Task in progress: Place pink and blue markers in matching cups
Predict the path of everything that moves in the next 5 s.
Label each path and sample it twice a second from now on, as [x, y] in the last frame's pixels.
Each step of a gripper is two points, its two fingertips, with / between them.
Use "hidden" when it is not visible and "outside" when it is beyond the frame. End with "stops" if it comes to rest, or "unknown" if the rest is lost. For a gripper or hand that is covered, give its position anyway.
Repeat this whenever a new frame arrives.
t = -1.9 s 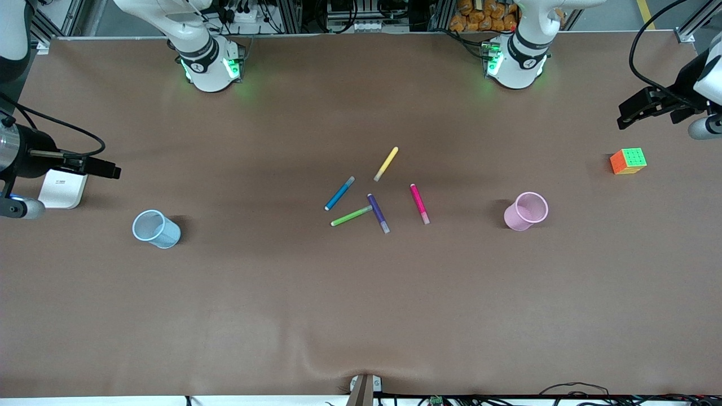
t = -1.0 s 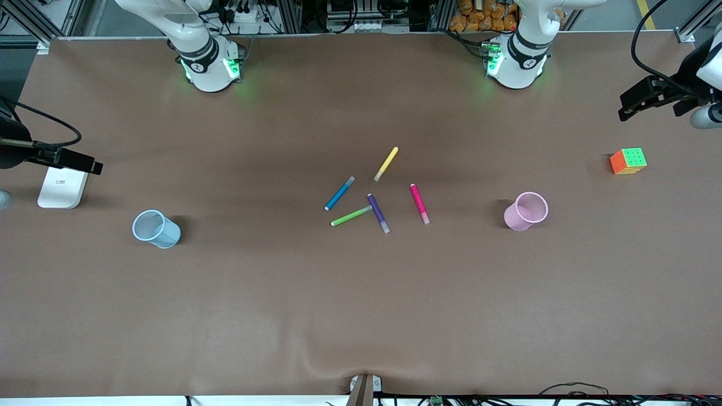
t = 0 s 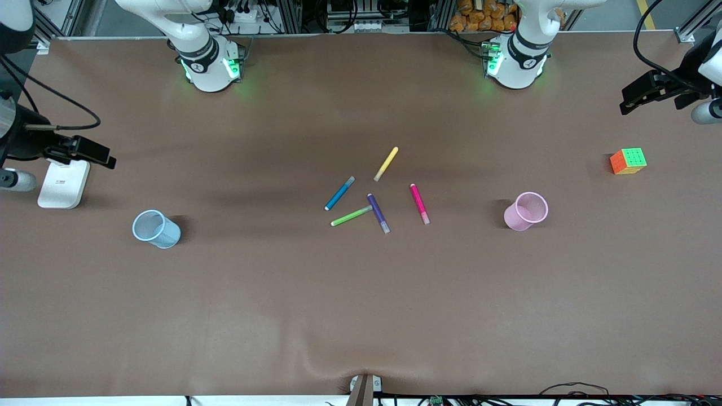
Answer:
robot's left gripper: [625, 113]/[676, 107] [627, 111]/[678, 105] [619, 117]/[669, 111] [559, 131]/[605, 125] [508, 172]/[547, 166] [490, 191]/[524, 182] [455, 209]/[483, 197] [425, 215]/[447, 201] [422, 220]/[440, 207] [418, 219]/[428, 212] [422, 218]/[426, 214]
robot's right gripper: [72, 160]/[113, 164] [77, 154]/[117, 155] [78, 154]/[118, 155] [86, 156]/[126, 157] [89, 158]/[128, 159] [90, 158]/[128, 159] [96, 160]/[134, 162] [108, 170]/[145, 172] [115, 163]/[149, 170] [145, 155]/[177, 169] [159, 160]/[189, 174]

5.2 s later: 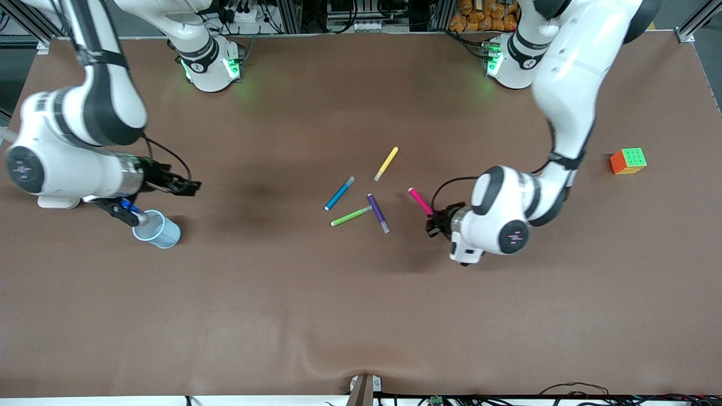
pink marker: [424, 205] [479, 198] [516, 192] [541, 187] [536, 189] [542, 200] [547, 207] [541, 206] [530, 209] stops
blue marker: [340, 193] [340, 193] [340, 193] [340, 193] [339, 193] [338, 193] [325, 195] hidden [203, 208] [175, 205] [150, 210]
robot's left gripper: [431, 217]/[436, 213] [490, 211]/[495, 208] [529, 205]/[534, 202] [550, 201]/[557, 198] [542, 203]/[548, 200] [549, 210]/[555, 208] [555, 218]/[560, 216] [549, 213]/[555, 211] [551, 216]/[577, 205] [569, 196]/[608, 180] [620, 167]/[664, 154]
robot's right gripper: [172, 169]/[199, 185] [233, 168]/[258, 185] [296, 168]/[317, 188] [336, 166]/[353, 185] [347, 177]/[357, 188] [352, 180]/[355, 183] [318, 175]/[322, 178] [269, 172]/[274, 175] [220, 173]/[225, 176] [179, 177]/[184, 180] [156, 181]/[161, 183]

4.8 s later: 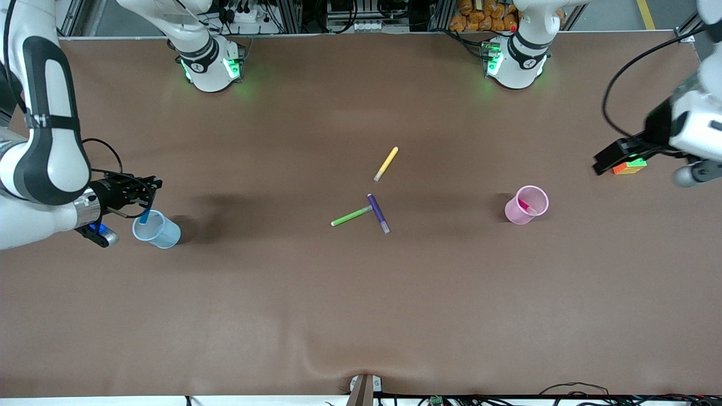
blue marker: [148, 209] [155, 212] [157, 214] [156, 217] [156, 220] stops
robot's left gripper: [600, 172]/[642, 158] [632, 147]/[679, 137] [628, 141]/[675, 132] [627, 141]/[673, 132] stops
robot's right gripper: [156, 180]/[161, 182] [162, 183]/[166, 185] [162, 185]/[167, 187] [160, 189]/[165, 191] [157, 189]/[168, 195] [147, 187]/[171, 201] [150, 178]/[178, 190] [130, 182]/[160, 194] [100, 183]/[133, 195] [96, 183]/[132, 192] [53, 162]/[94, 163]

